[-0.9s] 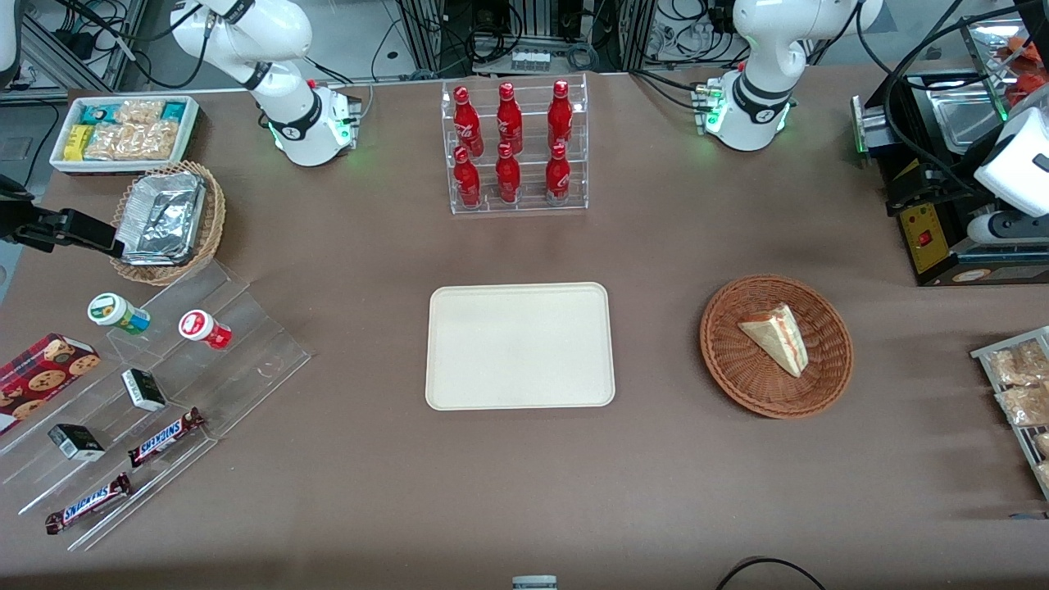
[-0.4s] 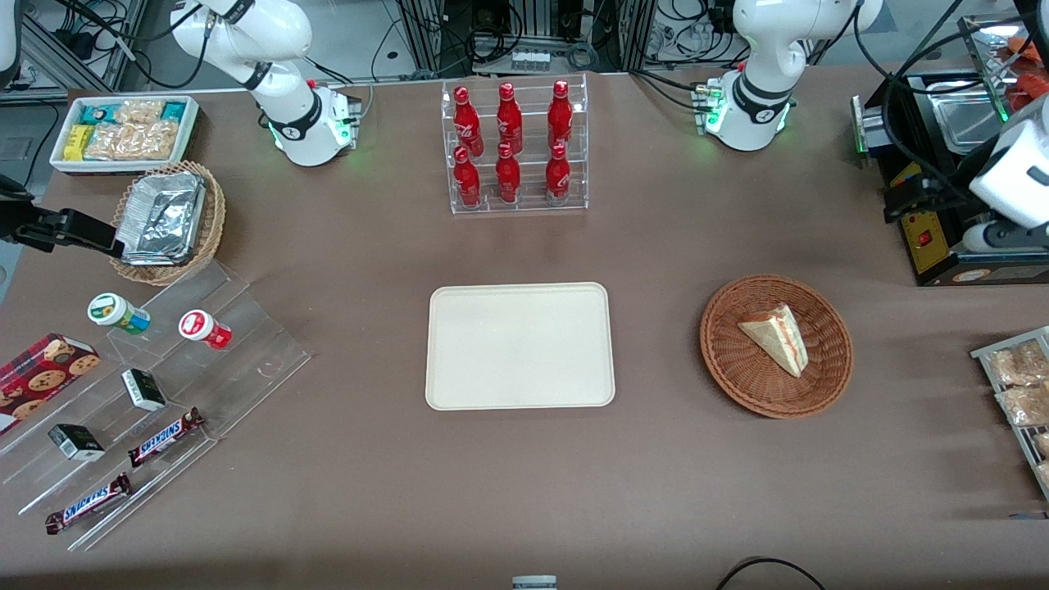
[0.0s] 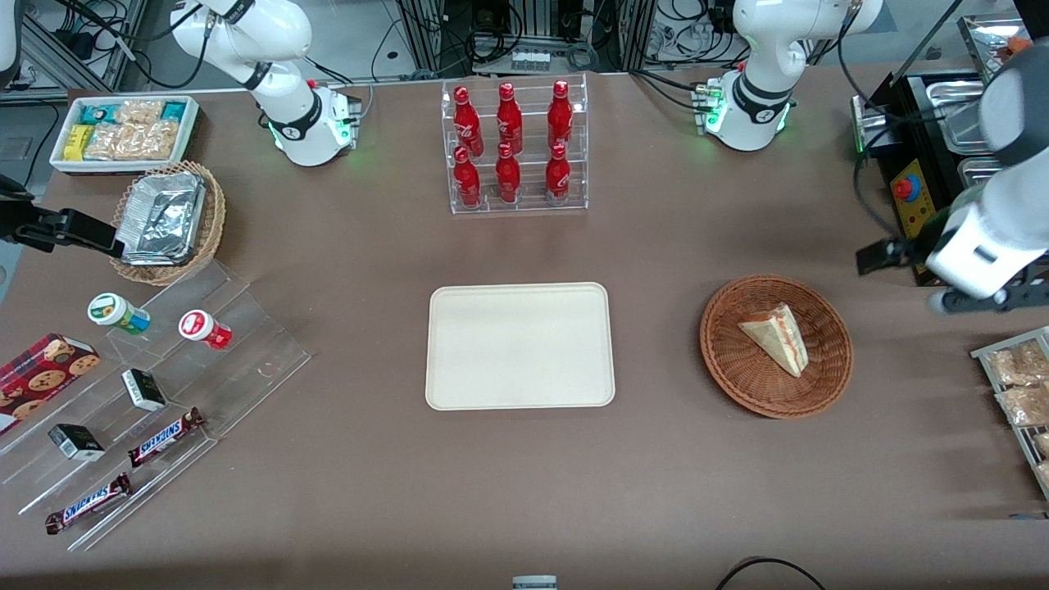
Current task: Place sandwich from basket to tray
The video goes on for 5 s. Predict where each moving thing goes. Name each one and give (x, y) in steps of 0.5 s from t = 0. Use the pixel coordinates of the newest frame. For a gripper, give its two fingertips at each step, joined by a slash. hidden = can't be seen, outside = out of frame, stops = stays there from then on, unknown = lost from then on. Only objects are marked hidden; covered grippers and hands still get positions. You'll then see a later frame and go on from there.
triangular sandwich: (779, 336) (779, 336) (779, 336) (779, 336) (779, 336) (779, 336) (780, 337) (741, 337) (667, 337) (594, 336) (545, 339)
gripper: (862, 268)/(925, 262) (817, 313)/(864, 294) (792, 328)/(828, 302) (758, 336)/(792, 309) (762, 334)/(796, 307) (768, 335)/(799, 307) (771, 332)/(783, 319) (779, 324)/(788, 317) (707, 294)/(716, 289) (593, 299)/(601, 297) (530, 307)/(538, 307)

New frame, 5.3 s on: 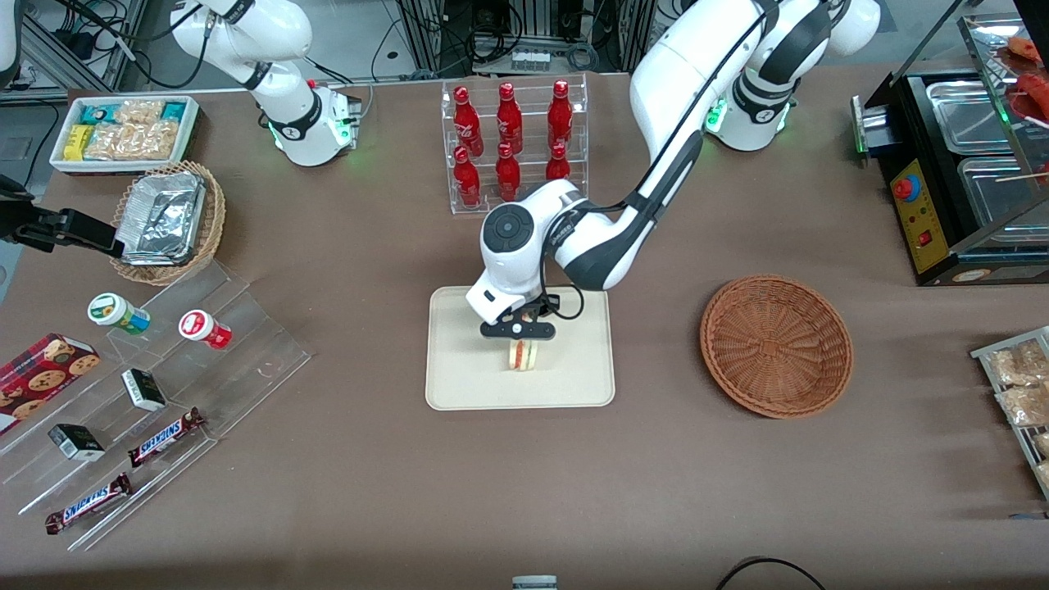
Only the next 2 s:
gripper: (523, 319)/(531, 319) (521, 326)/(529, 326) (515, 331)/(531, 330) (503, 329)/(550, 324) (603, 297)/(661, 284)

